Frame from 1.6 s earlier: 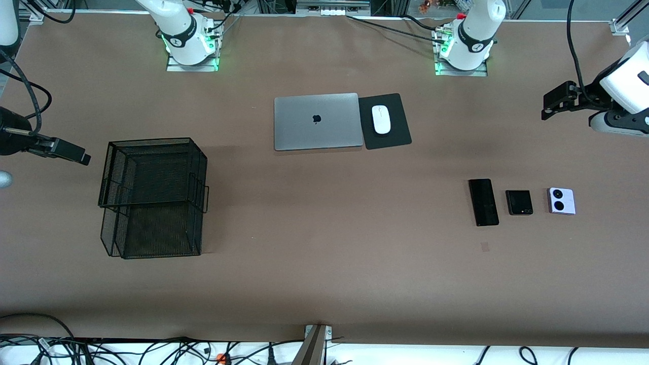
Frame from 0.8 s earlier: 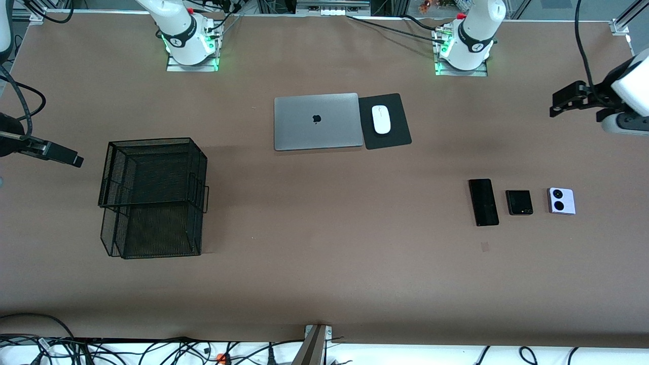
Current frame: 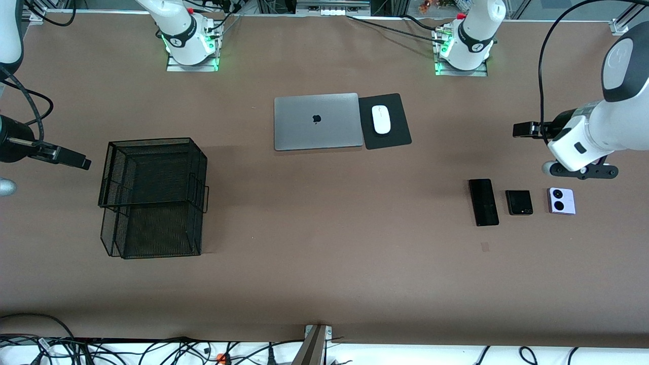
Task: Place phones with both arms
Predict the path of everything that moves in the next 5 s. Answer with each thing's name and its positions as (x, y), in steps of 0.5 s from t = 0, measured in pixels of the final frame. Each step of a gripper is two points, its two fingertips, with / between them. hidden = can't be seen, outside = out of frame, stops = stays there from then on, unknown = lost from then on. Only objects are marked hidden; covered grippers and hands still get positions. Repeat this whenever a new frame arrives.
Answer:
robot's left gripper: (515, 133)/(552, 134) (508, 156)/(543, 158) (486, 190)/(516, 192) (481, 208)/(508, 208) (474, 210)/(499, 210) (469, 206)/(494, 204) (465, 200)/(489, 197) (465, 200)/(489, 197) (468, 200)/(489, 198) (474, 204)/(494, 201) (464, 208)/(486, 204)

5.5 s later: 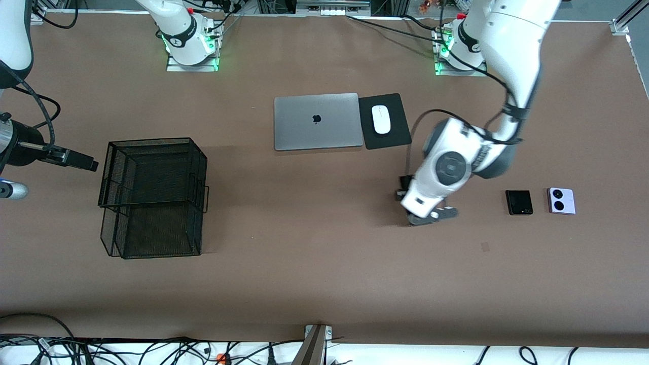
long black smartphone: (416, 200) (348, 195) (318, 195) stops
robot's left gripper: (400, 197)/(423, 194) (331, 189)/(354, 186) (303, 189)/(325, 189) (303, 193)/(325, 193) (300, 196)/(327, 195) (337, 193)/(366, 193) (406, 195)/(435, 199) (465, 203)/(495, 211) (508, 210)/(538, 214) (512, 204)/(540, 206) (508, 201)/(535, 202)
robot's right gripper: (59, 159)/(95, 167) (59, 159)/(95, 167) (59, 160)/(95, 167) (59, 160)/(95, 168) (59, 160)/(95, 168) (82, 160)/(119, 166) (163, 175)/(199, 176) (256, 197)/(288, 196) (291, 198)/(319, 197) (299, 200)/(326, 198) (301, 199)/(327, 197)

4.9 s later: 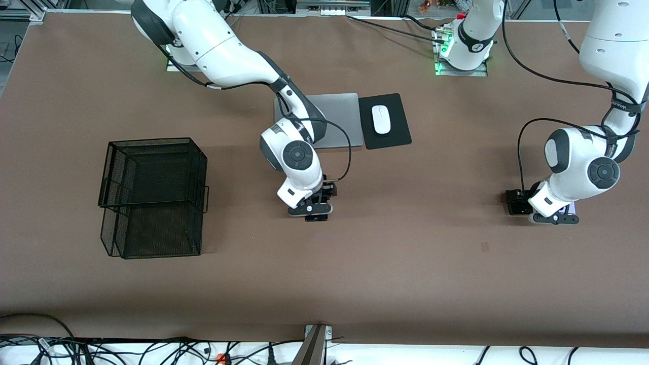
long black smartphone: (315, 198) (315, 198) (315, 198) (314, 199) (309, 202) (256, 201) (174, 193) (131, 174) (128, 166) (124, 171) (126, 172)
small black folded phone: (519, 202) (519, 202) (519, 202) (519, 204) (521, 208) (496, 212) (453, 216) (422, 214) hidden (313, 200) (313, 200)
robot's left gripper: (508, 201)/(535, 202) (507, 201)/(533, 201) (503, 202)/(528, 201) (506, 203)/(526, 202) (508, 205)/(529, 203) (494, 214)/(516, 210) (439, 215)/(461, 211) (381, 209)/(403, 205) (322, 193)/(345, 193) (303, 197)/(324, 196) (299, 198)/(324, 196)
robot's right gripper: (301, 199)/(327, 197) (302, 199)/(327, 197) (302, 199)/(328, 197) (306, 199)/(327, 197) (305, 199)/(326, 197) (259, 209)/(283, 211) (167, 193)/(196, 192) (110, 168)/(138, 168) (120, 165)/(145, 166) (112, 169)/(136, 171) (117, 171)/(141, 174)

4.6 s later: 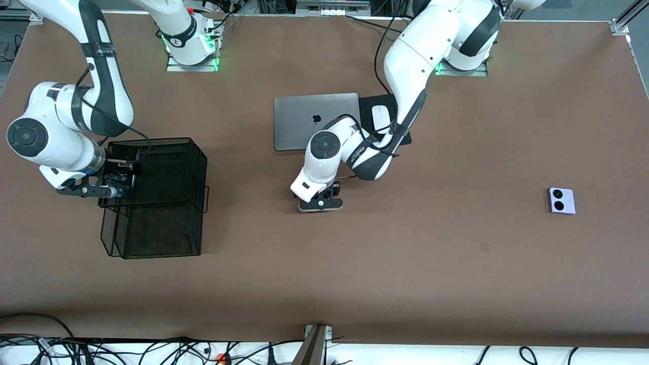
small black folded phone: (313, 200) (313, 200) (313, 200) (313, 200) (313, 200) (313, 200) (313, 200) (313, 200) (309, 200) (269, 199) (196, 191)
robot's left gripper: (302, 198)/(324, 197) (298, 198)/(324, 196) (315, 203)/(342, 199) (374, 211)/(402, 209) (430, 215)/(459, 217) (487, 216)/(516, 221) (524, 206)/(553, 212) (548, 198)/(576, 204) (556, 199)/(584, 203) (551, 202)/(577, 205) (548, 203)/(574, 206)
robot's right gripper: (112, 170)/(137, 172) (116, 171)/(142, 174) (111, 176)/(141, 178) (153, 180)/(184, 182) (261, 193)/(292, 192) (298, 205)/(325, 202) (300, 204)/(327, 202) (300, 201)/(325, 199) (303, 200)/(324, 198) (261, 202)/(285, 203) (173, 178)/(200, 180)

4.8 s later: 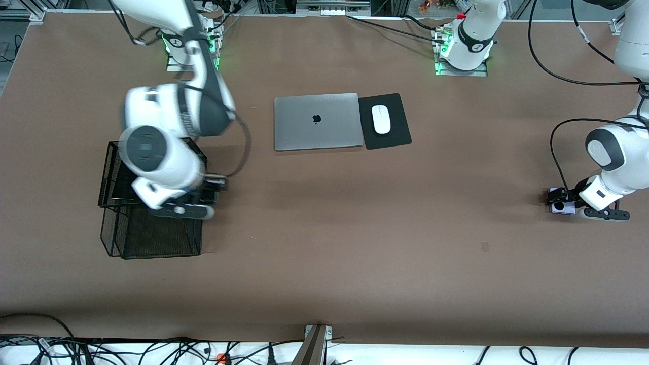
small black folded phone: (201, 193) (185, 187) (170, 180) (161, 176) stops
lilac folded phone: (562, 201) (562, 201) (562, 202) (553, 204) (528, 212) (503, 219) hidden hidden hidden hidden hidden
robot's left gripper: (549, 203)/(575, 206) (549, 204)/(575, 206) (548, 205)/(573, 206) (544, 209)/(566, 209) (545, 214)/(567, 213) (490, 224)/(513, 222) (420, 216)/(443, 213) (354, 208)/(377, 206) (318, 210)/(341, 209) (311, 212)/(334, 210) (324, 213)/(350, 208)
robot's right gripper: (192, 187)/(220, 189) (143, 169)/(169, 171) (149, 171)/(172, 173) (149, 171)/(177, 174) (146, 176)/(175, 179) (134, 176)/(165, 180) (129, 179)/(160, 182) stops

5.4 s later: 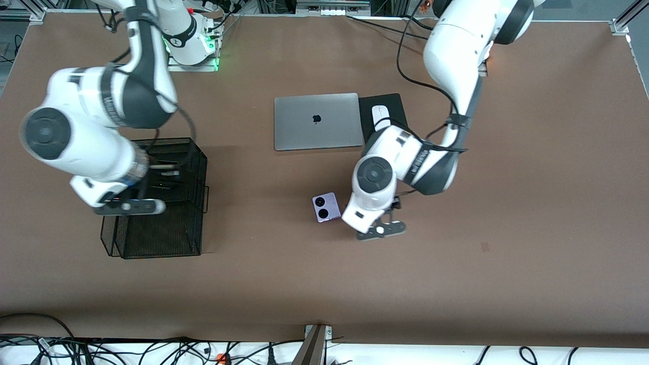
lilac folded phone: (326, 207) (326, 207) (326, 207) (326, 207) (326, 207) (326, 207) (326, 207) (325, 208) (262, 213) (196, 219) (150, 223)
robot's left gripper: (356, 215)/(385, 209) (424, 211)/(456, 209) (490, 196)/(527, 197) (530, 162)/(571, 165) (551, 136)/(595, 142) (544, 135)/(586, 141) (551, 125)/(593, 131) (551, 119)/(594, 126) (557, 115)/(601, 122) stops
robot's right gripper: (151, 184)/(186, 183) (260, 190)/(291, 189) (307, 203)/(334, 199) (309, 206)/(335, 201) (312, 209)/(338, 202) (313, 210)/(338, 203) (312, 212)/(338, 205) (314, 212)/(336, 207) (270, 225)/(296, 223) (154, 230)/(183, 228) (142, 222)/(167, 223)

